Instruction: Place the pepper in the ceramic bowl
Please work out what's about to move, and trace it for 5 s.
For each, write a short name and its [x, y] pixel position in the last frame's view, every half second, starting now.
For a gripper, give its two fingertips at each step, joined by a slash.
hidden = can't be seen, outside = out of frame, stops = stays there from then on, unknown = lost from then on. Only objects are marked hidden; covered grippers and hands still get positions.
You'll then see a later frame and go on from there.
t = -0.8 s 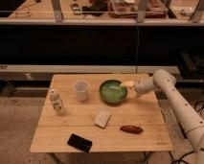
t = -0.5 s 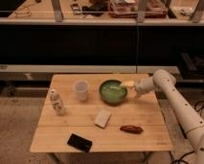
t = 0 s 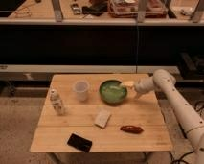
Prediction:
robot's right gripper: [132, 97]/[120, 87] [132, 97]/[120, 87] [132, 97]/[120, 87] [133, 96]/[120, 86] [142, 100]/[128, 87] [144, 102]/[129, 88] [153, 108]/[136, 93] [149, 121]/[132, 106] [141, 123]/[126, 105] [147, 117]/[133, 99] [147, 117]/[133, 99]

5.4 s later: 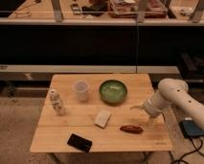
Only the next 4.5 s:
red pepper: [132, 129] [132, 129] [132, 129] [132, 130] [131, 130] [127, 125] [123, 113] [118, 97] [115, 86] [114, 84]
robot's right gripper: [147, 127]/[131, 110] [147, 131]/[132, 113] [145, 136]/[131, 117] [141, 138]/[130, 122] [135, 131]/[131, 125] [134, 126]/[131, 121] [129, 115]/[126, 110] [121, 99]/[119, 94] [119, 86]/[118, 81] [119, 86]/[118, 80]

